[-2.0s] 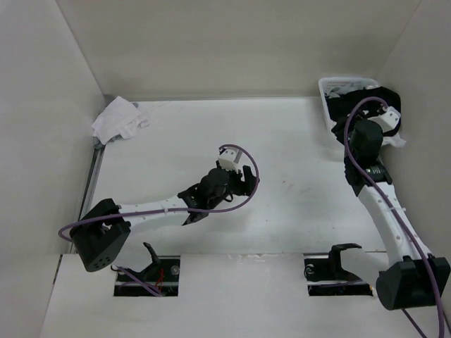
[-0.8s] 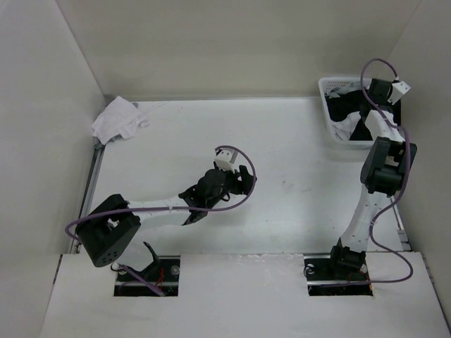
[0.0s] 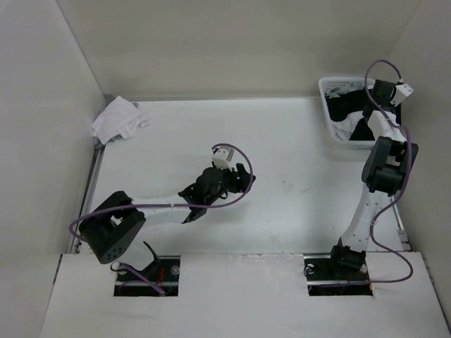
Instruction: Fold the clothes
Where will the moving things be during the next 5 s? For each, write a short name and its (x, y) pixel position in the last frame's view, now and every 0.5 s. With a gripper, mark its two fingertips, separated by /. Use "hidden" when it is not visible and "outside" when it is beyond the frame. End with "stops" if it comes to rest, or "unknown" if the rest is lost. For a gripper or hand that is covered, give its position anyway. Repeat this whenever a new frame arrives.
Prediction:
black tank top: (364, 111) (360, 90) (276, 170) (231, 213) (247, 135) (228, 157) (212, 184) (209, 187) (209, 187) (210, 183) (210, 178)
robot's left gripper: (240, 173)/(255, 176) (235, 170)/(250, 172) (188, 147)/(200, 141) (166, 158)/(177, 150) (179, 165)/(189, 157) (166, 155)/(174, 147) (157, 181)/(166, 171) (175, 190)/(185, 182) (185, 184)/(192, 178) (192, 177)/(194, 175) (194, 171)/(196, 170)
robot's right gripper: (377, 113)/(377, 113) (390, 39)/(390, 39) (313, 62)/(313, 62) (195, 185)/(195, 185) (249, 79)/(249, 79) (183, 141)/(183, 141) (210, 183)/(211, 183) (241, 164)/(249, 165) (236, 154)/(243, 155) (241, 155)/(248, 157) (244, 157)/(244, 157)

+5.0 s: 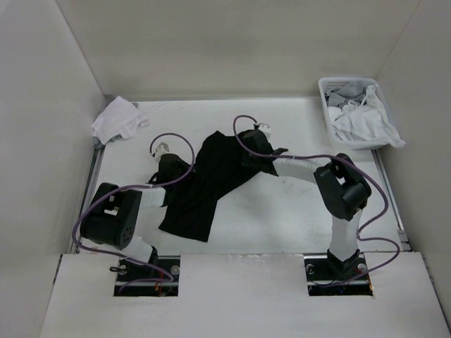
black tank top: (210, 179) (214, 168) (214, 169) (214, 170) (215, 170) (217, 169) (220, 169) (220, 174) (220, 176) (220, 173) (220, 172)
robot's left gripper: (193, 168)/(195, 167) (194, 145)/(195, 144) (188, 147)/(193, 142) (180, 181)/(186, 177) (178, 200)/(184, 196) (169, 199)/(174, 195) (165, 197)/(169, 193) (165, 196)/(169, 191) (163, 194)/(167, 190) (167, 195)/(172, 191) (159, 191)/(165, 185)
robot's right gripper: (244, 160)/(244, 160) (247, 194)/(247, 194) (256, 202)/(260, 203) (241, 208)/(250, 206) (242, 197)/(242, 197) (240, 193)/(240, 193) (262, 169)/(262, 169) (252, 178)/(252, 178) (266, 198)/(266, 198) (270, 162)/(272, 164) (269, 196)/(277, 198)

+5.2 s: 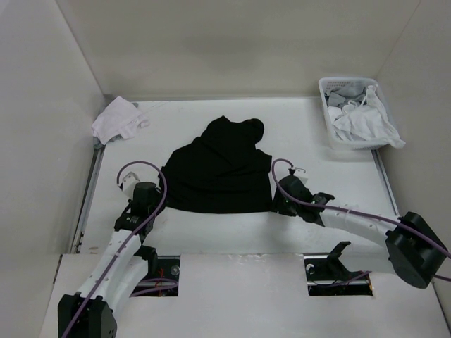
black tank top: (220, 171) (220, 171) (221, 171) (221, 171) (221, 171) (224, 158) (228, 141) (231, 142) (225, 100) (217, 62) (224, 141)
robot's left gripper: (156, 204)/(163, 197) (149, 207)/(157, 198) (153, 206)/(160, 198) (158, 203)/(162, 199) (162, 205)/(163, 204) (161, 177)/(162, 176) (104, 104)/(106, 103) (142, 61)/(144, 60) (126, 18)/(128, 17) (127, 43)/(128, 41) (145, 157)/(146, 156)
robot's right gripper: (271, 206)/(279, 208) (270, 206)/(272, 207) (277, 203)/(277, 203) (278, 202)/(278, 202) (278, 203)/(278, 203) (278, 188)/(278, 188) (354, 108)/(354, 108) (312, 45)/(312, 45) (304, 11)/(304, 11) (317, 44)/(317, 44) (284, 182)/(284, 182)

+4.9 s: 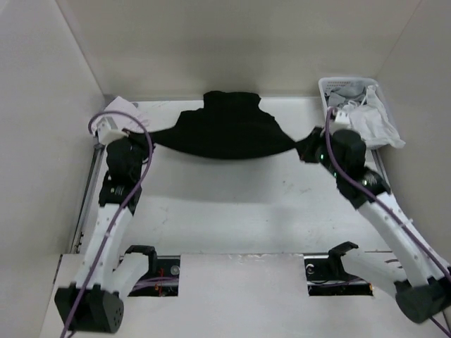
black tank top: (227, 130) (218, 161) (215, 157) (218, 139) (220, 136) (220, 136) (220, 136) (220, 136) (220, 136) (222, 143) (215, 183)
robot's left gripper: (148, 132)/(150, 131) (155, 193)/(156, 191) (157, 145)/(159, 144) (163, 102)/(165, 101) (165, 122)/(171, 116) (165, 171)/(170, 164) (166, 164)/(168, 160) (166, 164)/(167, 162) (166, 163)/(167, 162) (162, 152)/(162, 150) (134, 144)/(134, 143)
robot's right gripper: (294, 141)/(294, 141) (275, 229)/(275, 229) (276, 158)/(276, 158) (273, 101)/(273, 101) (272, 123)/(275, 125) (267, 166)/(272, 168) (268, 170)/(275, 173) (268, 162)/(274, 166) (272, 163)/(272, 163) (278, 160)/(278, 160) (308, 161)/(308, 161)

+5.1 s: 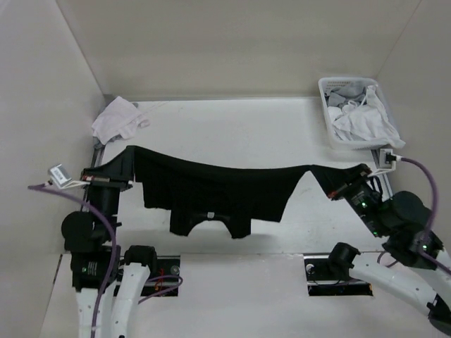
black tank top: (213, 192) (213, 207) (223, 175) (224, 150) (224, 164) (223, 173) (223, 173) (226, 173) (241, 176) (241, 177) (229, 176)
robot's left gripper: (131, 146)/(132, 145) (153, 164)/(154, 162) (167, 128)/(167, 126) (166, 137)/(167, 136) (164, 165)/(165, 164) (158, 175)/(161, 170) (213, 177)/(218, 174) (209, 173)/(214, 171) (210, 171)/(214, 168) (195, 171)/(199, 169) (189, 172)/(193, 170)
robot's right gripper: (310, 163)/(310, 163) (286, 163)/(286, 163) (280, 125)/(280, 125) (283, 133)/(283, 133) (282, 172)/(282, 172) (277, 170)/(285, 175) (271, 170)/(277, 174) (273, 176)/(273, 176) (288, 168)/(288, 168) (243, 156)/(243, 156) (198, 161)/(208, 163)

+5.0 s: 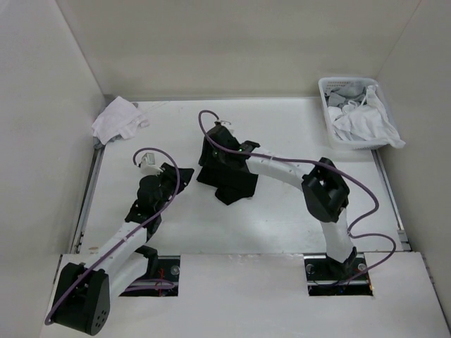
robot's left gripper: (188, 172)/(192, 169) (209, 172)/(214, 169) (205, 172)/(209, 169) (200, 172)/(205, 168) (205, 148)/(213, 144) (209, 151)/(217, 148) (210, 149)/(217, 144) (207, 150)/(212, 146) (212, 146)/(216, 143) (212, 151)/(216, 149) (207, 148)/(208, 147)
robot's right gripper: (201, 162)/(211, 163) (237, 147)/(237, 147) (246, 167)/(246, 167) (253, 163)/(257, 165) (261, 165)/(268, 167) (262, 168)/(267, 170) (260, 166)/(262, 167) stops

